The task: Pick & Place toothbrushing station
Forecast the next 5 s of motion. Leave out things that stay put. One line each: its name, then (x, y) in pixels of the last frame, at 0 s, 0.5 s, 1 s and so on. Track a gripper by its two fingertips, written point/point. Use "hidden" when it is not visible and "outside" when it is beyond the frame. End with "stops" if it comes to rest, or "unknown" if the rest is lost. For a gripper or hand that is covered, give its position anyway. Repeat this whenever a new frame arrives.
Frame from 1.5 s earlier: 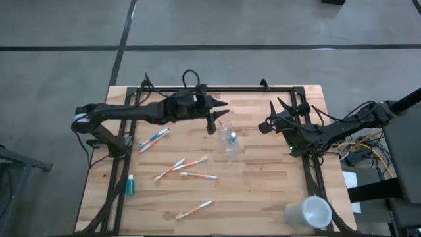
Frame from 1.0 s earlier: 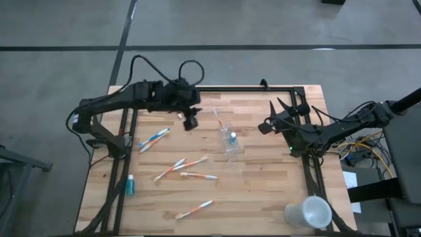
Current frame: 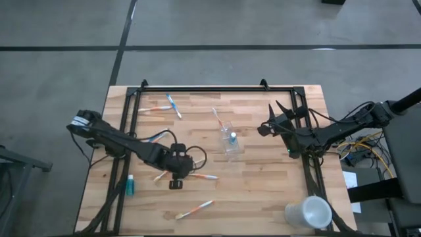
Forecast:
robot's left gripper: (187, 167)/(187, 173) (184, 171)/(183, 177) (183, 171)/(182, 176) (182, 171)/(182, 176) (178, 173)/(178, 177) (156, 169)/(160, 170) (132, 172)/(136, 173) (131, 175)/(135, 176) (129, 178)/(133, 179) (131, 179)/(135, 180) (124, 176)/(128, 177)

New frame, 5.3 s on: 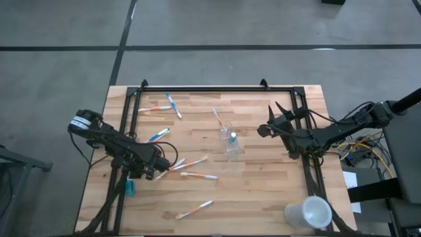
teal mouthwash bottle: (130, 186) (130, 186) (130, 186) (142, 187) (155, 188) (162, 190) stops
robot's left gripper: (124, 176)/(128, 177) (127, 176)/(131, 177) (126, 176)/(130, 178) (129, 179)/(133, 180) (151, 178)/(155, 179) (175, 179)/(179, 180) (163, 179)/(166, 181) (163, 181)/(166, 182) (169, 180)/(172, 182) stops

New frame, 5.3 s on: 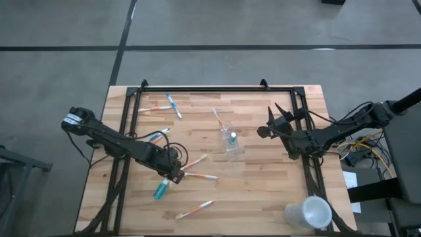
robot's left gripper: (170, 172)/(176, 176) (169, 167)/(180, 171) (166, 175)/(177, 176) (164, 181)/(175, 182) (156, 191)/(166, 197) (153, 192)/(163, 198) (154, 194)/(164, 199) (155, 195)/(165, 200) (156, 196)/(166, 201) (156, 195)/(166, 199) (155, 193)/(166, 197)

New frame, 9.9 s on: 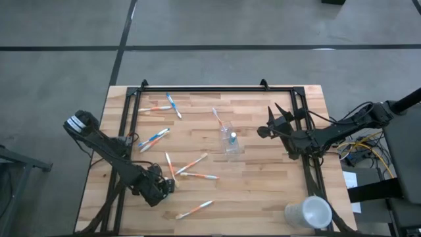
teal mouthwash bottle: (163, 187) (163, 187) (163, 187) (162, 186) (162, 183) (165, 178) (176, 165) (182, 159) (186, 155) (187, 154) (189, 150)
robot's left gripper: (159, 192)/(168, 191) (159, 195)/(168, 194) (159, 195)/(166, 195) (160, 195)/(166, 195) (160, 194)/(166, 195) (159, 187)/(165, 188) (173, 169)/(178, 173) (181, 163)/(184, 169) (184, 155)/(188, 161) (184, 154)/(188, 160) (186, 149)/(189, 155)
robot's right gripper: (269, 107)/(274, 104) (269, 107)/(274, 104) (269, 107)/(274, 104) (269, 107)/(274, 104) (269, 107)/(274, 104) (269, 107)/(274, 104) (269, 107)/(274, 104) (269, 107)/(274, 104) (269, 107)/(274, 104) (269, 106)/(274, 104) (248, 115)/(251, 111)

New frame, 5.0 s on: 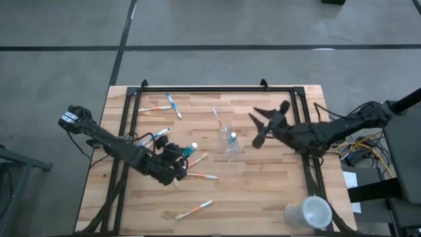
teal mouthwash bottle: (189, 150) (192, 146) (195, 145) stops
robot's left gripper: (186, 149)/(189, 155) (188, 144)/(191, 151) (191, 143)/(194, 149) (195, 143)/(198, 150) stops
robot's right gripper: (249, 113)/(253, 109) (234, 138)/(235, 133) (215, 146)/(216, 141) (209, 145)/(210, 141) (208, 147)/(208, 141) (208, 147)/(208, 140) (207, 151)/(206, 140) stops

